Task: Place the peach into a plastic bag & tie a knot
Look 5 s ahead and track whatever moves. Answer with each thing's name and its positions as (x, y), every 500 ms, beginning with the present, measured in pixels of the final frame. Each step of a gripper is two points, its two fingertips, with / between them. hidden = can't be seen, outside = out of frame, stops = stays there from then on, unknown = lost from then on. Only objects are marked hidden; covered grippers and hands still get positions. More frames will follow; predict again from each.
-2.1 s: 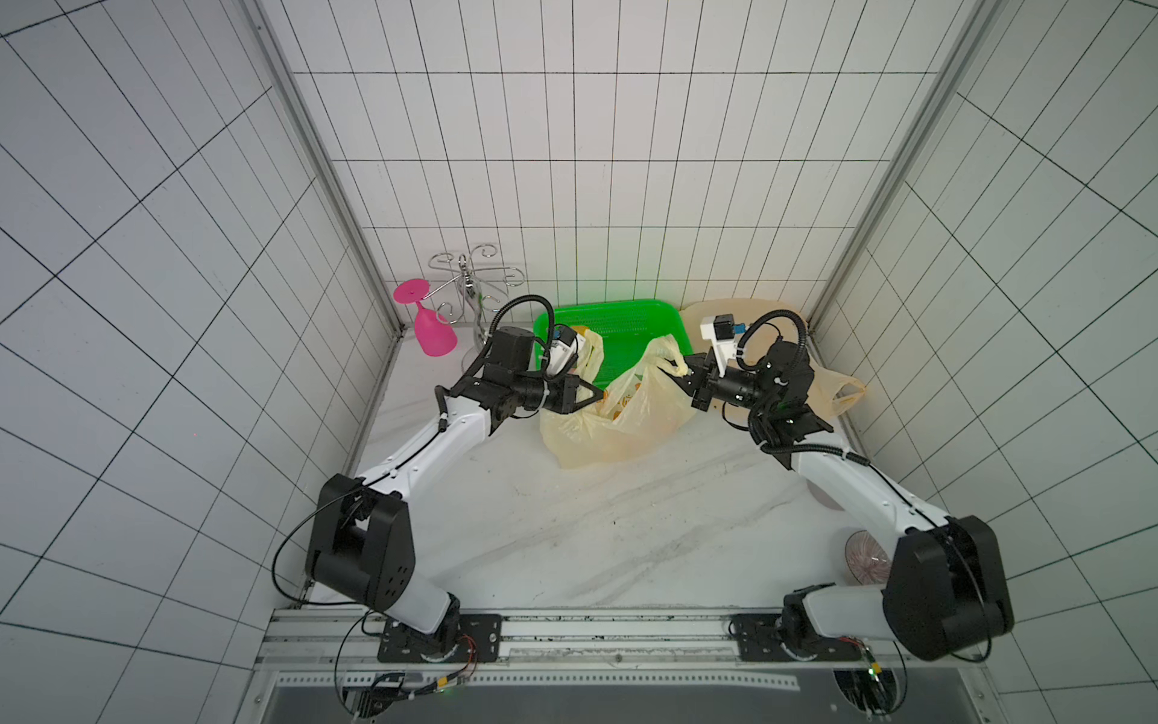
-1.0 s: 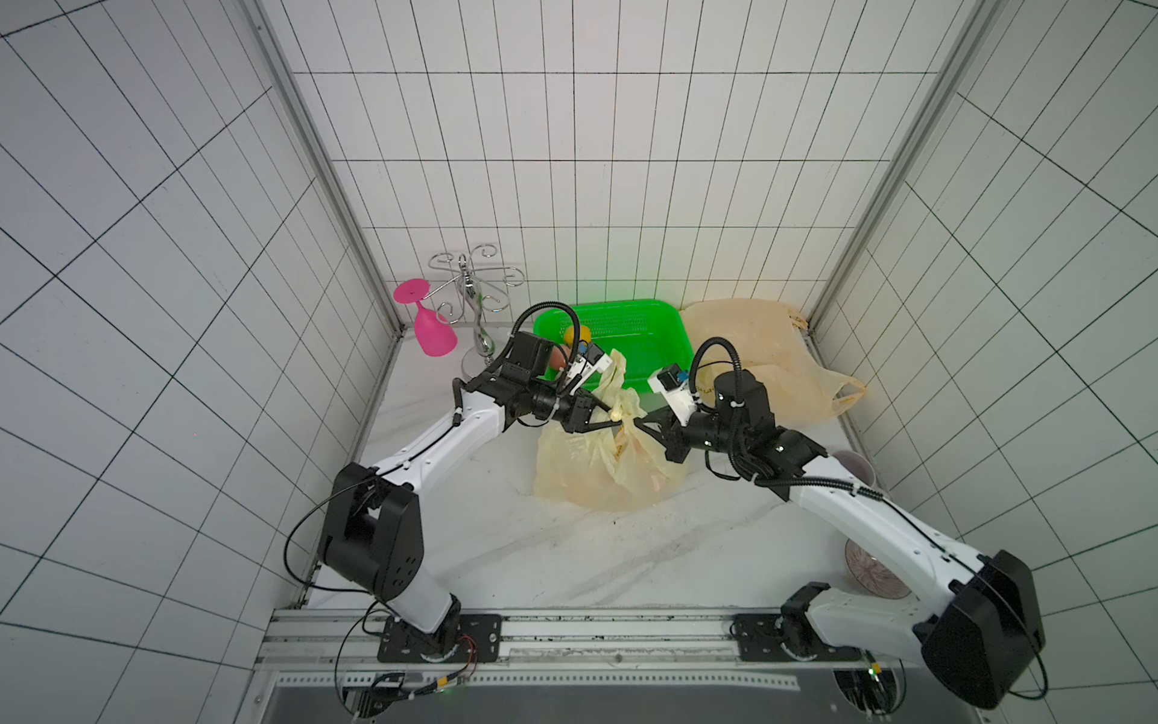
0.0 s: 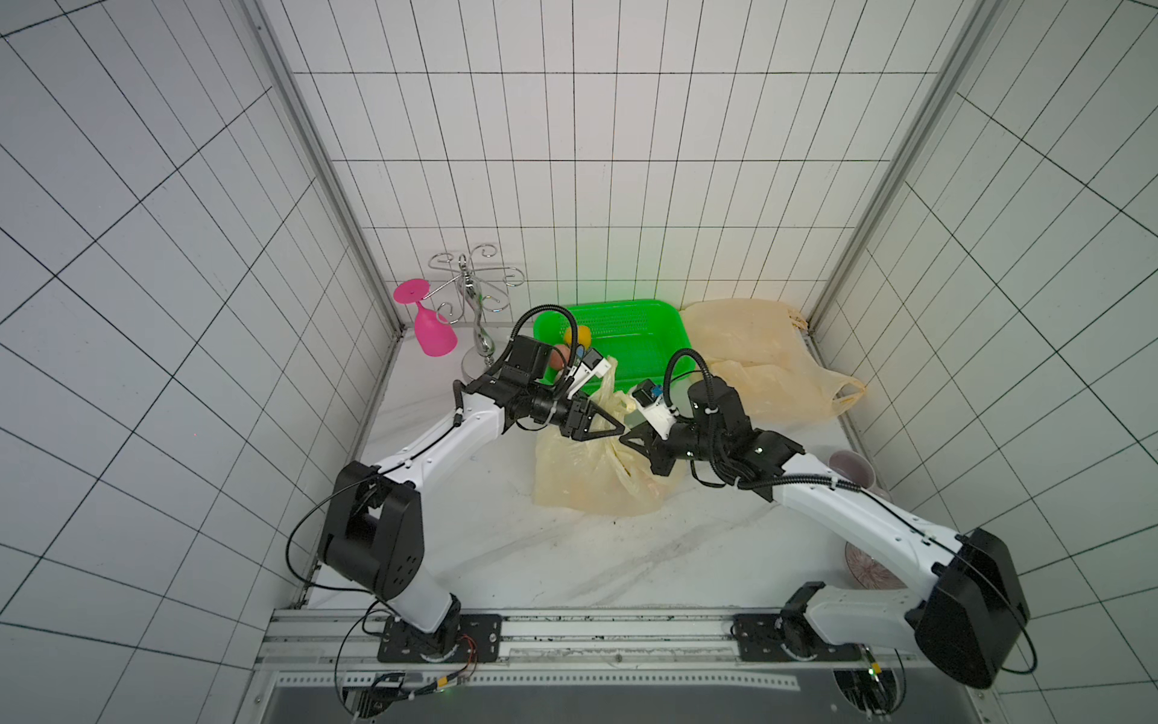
robot's right gripper: (618, 440)/(618, 440) (618, 440)/(618, 440) (650, 411)/(661, 403) (616, 383)/(635, 383) (605, 382)/(618, 383) (608, 377)/(622, 378) (598, 378)/(617, 382) (598, 380)/(606, 382) (635, 352)/(635, 352) (596, 385)/(612, 389) (591, 385)/(608, 390)

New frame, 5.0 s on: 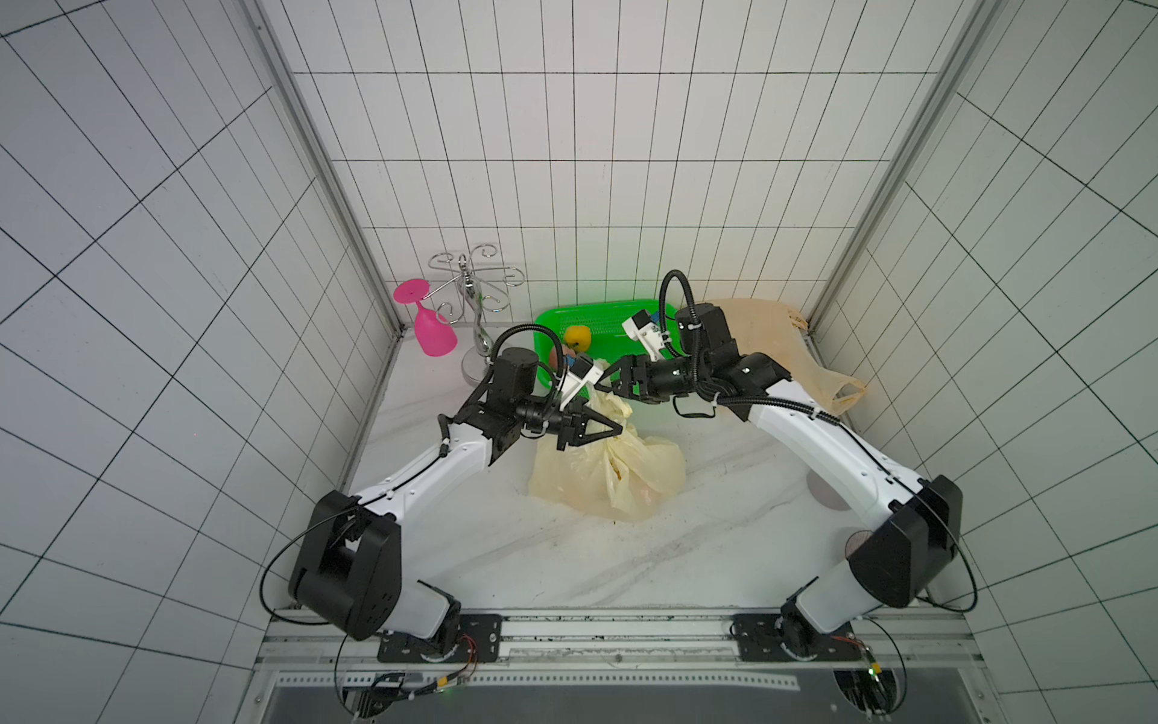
yellow printed plastic bag: (608, 465) (608, 465) (603, 461) (601, 460) (600, 459) (599, 460) (595, 467) (586, 478) stops
robot's left gripper: (622, 427)/(622, 431) (618, 424)/(619, 428) (613, 417)/(614, 419) (611, 411)/(611, 411) (611, 409)/(612, 409) (612, 413)/(612, 413) (612, 420)/(612, 421) (610, 423)/(610, 423) (598, 425)/(602, 426) (576, 427)/(586, 434) (573, 431)/(585, 442)
robot's right gripper: (591, 385)/(608, 390) (597, 378)/(597, 378) (615, 375)/(616, 375) (628, 387)/(628, 387) (636, 393)/(637, 393) (635, 413)/(635, 412) (627, 438)/(627, 438) (614, 454)/(614, 454) (607, 452)/(607, 451) stops

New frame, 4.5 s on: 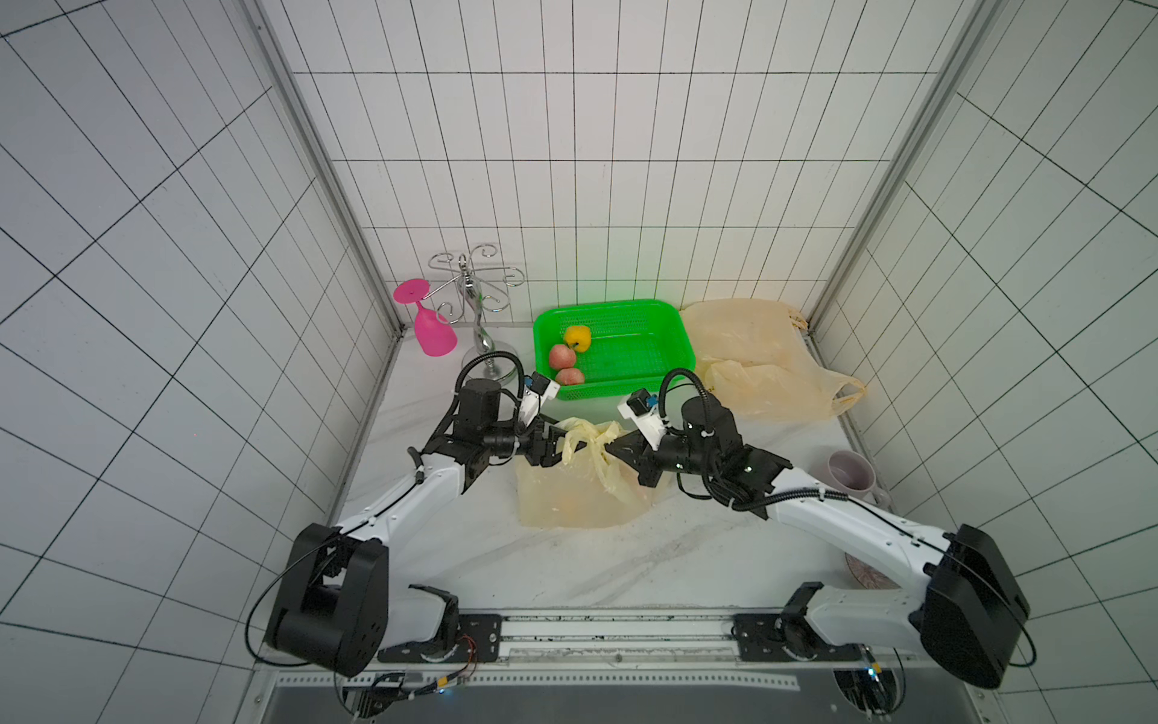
robot's left gripper: (576, 426)/(586, 433) (574, 430)/(586, 442) (585, 435)/(593, 451) (594, 433)/(600, 440) (600, 426)/(600, 427) (599, 430)/(599, 430) (604, 441)/(604, 441) (608, 447)/(608, 447) (608, 446)/(608, 447) (608, 443)/(608, 443) (601, 433)/(603, 439)
robot's right gripper: (607, 449)/(607, 449) (605, 448)/(606, 448) (606, 446)/(606, 446) (602, 449)/(602, 449) (601, 450)/(601, 450) (629, 462)/(636, 449) (631, 460)/(647, 431) (614, 462)/(625, 439) (604, 458)/(613, 444) (603, 464)/(607, 457) (607, 438)/(608, 436)

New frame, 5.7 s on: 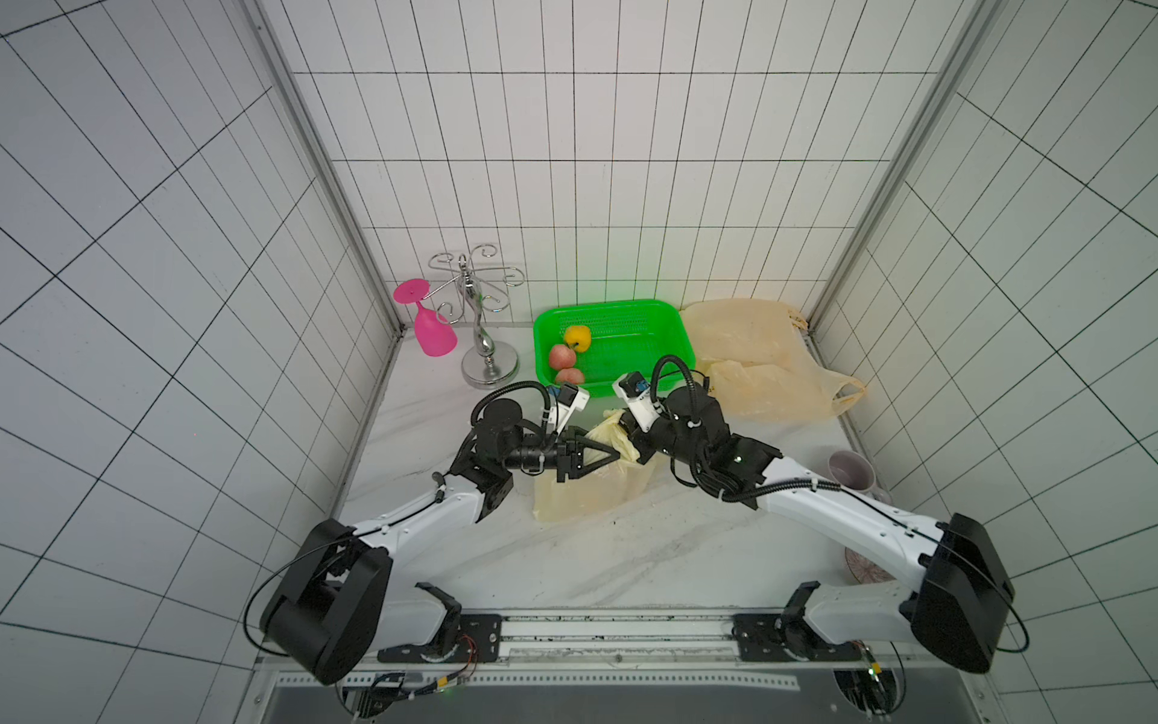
yellow printed plastic bag: (592, 471) (584, 458) (591, 472) (583, 472) (576, 469) (579, 467) (583, 475) (583, 495) (578, 497) (572, 486) (572, 472)
robot's left gripper: (617, 449)/(619, 454) (586, 422)/(590, 429) (622, 447)/(624, 450) (619, 447)/(623, 453) (583, 427)/(586, 430) (602, 445)/(608, 454) (581, 406)/(586, 411) (597, 424)/(603, 431) (604, 434)/(608, 439) (593, 419)/(593, 419) (582, 401)/(582, 401)
robot's right gripper: (614, 414)/(615, 413) (617, 417)/(617, 417) (609, 413)/(612, 410) (605, 412)/(605, 411) (604, 414)/(604, 414) (605, 413)/(605, 413) (608, 416)/(608, 416) (601, 436)/(601, 436) (600, 441)/(600, 440) (602, 443)/(606, 432) (644, 435)/(655, 428)

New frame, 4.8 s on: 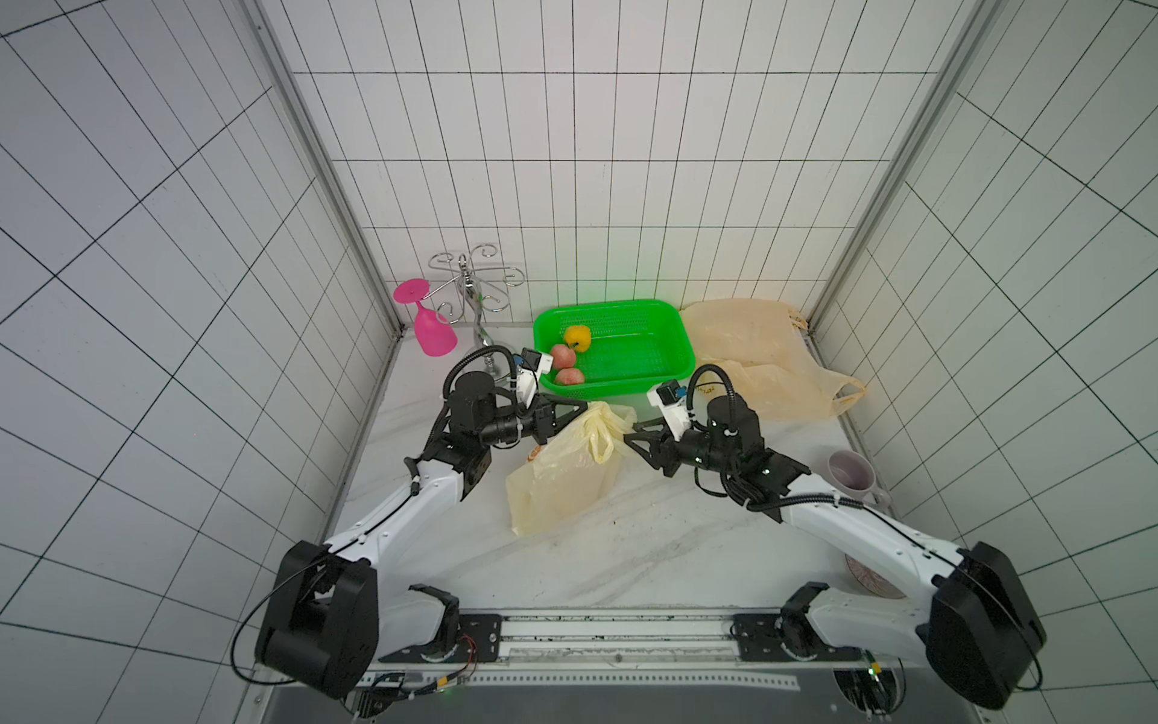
yellow printed plastic bag: (568, 474) (577, 469) (577, 471) (579, 471) (586, 466) (592, 462) (590, 466) (585, 471) stops
robot's left gripper: (586, 405)/(586, 405) (585, 402)/(585, 402) (588, 405)/(588, 405) (589, 405)/(589, 405) (582, 403)/(582, 403) (570, 410)/(570, 410) (569, 408)/(569, 408) (562, 410)/(568, 411) (533, 417)/(543, 419) (548, 433)/(555, 435) (545, 422)/(546, 422)
robot's right gripper: (624, 439)/(633, 429) (636, 432)/(655, 425) (616, 444)/(631, 440) (609, 443)/(621, 439) (623, 441)/(624, 441) (664, 428)/(664, 428) (648, 438)/(649, 438) (637, 443)/(637, 443) stops

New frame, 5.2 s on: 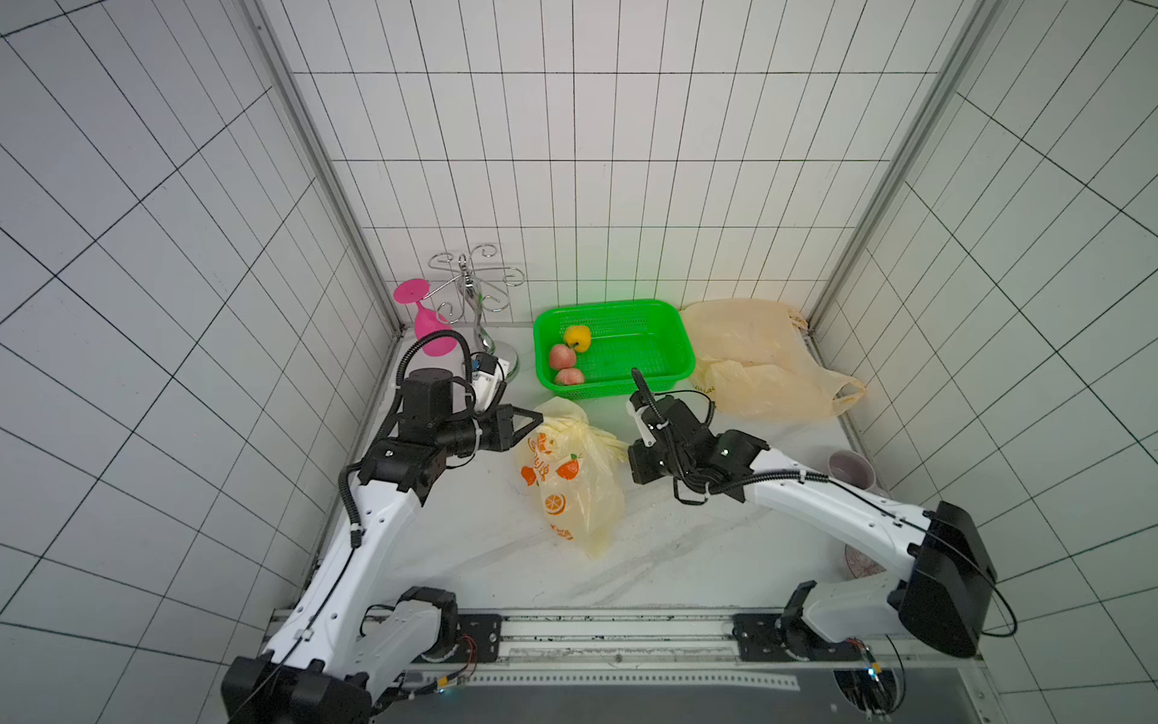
yellow printed plastic bag: (577, 476) (576, 478) (577, 478) (579, 475) (581, 471) (577, 477) (563, 482) (514, 484) (449, 482) (444, 483) (440, 481)
robot's left gripper: (540, 417)/(541, 417) (525, 417)/(536, 416) (550, 436)/(564, 436) (553, 426)/(565, 426) (538, 418)/(538, 418) (514, 449)/(515, 449) (500, 455)/(500, 455) (443, 382)/(478, 375) (437, 350)/(483, 339) (550, 356)/(591, 365) (577, 376)/(615, 388)
robot's right gripper: (632, 454)/(632, 454) (637, 456)/(638, 456) (637, 457)/(638, 457) (637, 457)/(638, 457) (647, 446)/(647, 446) (670, 452)/(670, 452) (669, 457)/(670, 457) (588, 479)/(588, 479) (527, 444)/(548, 443) (730, 346)/(768, 364) (752, 376)/(781, 398)

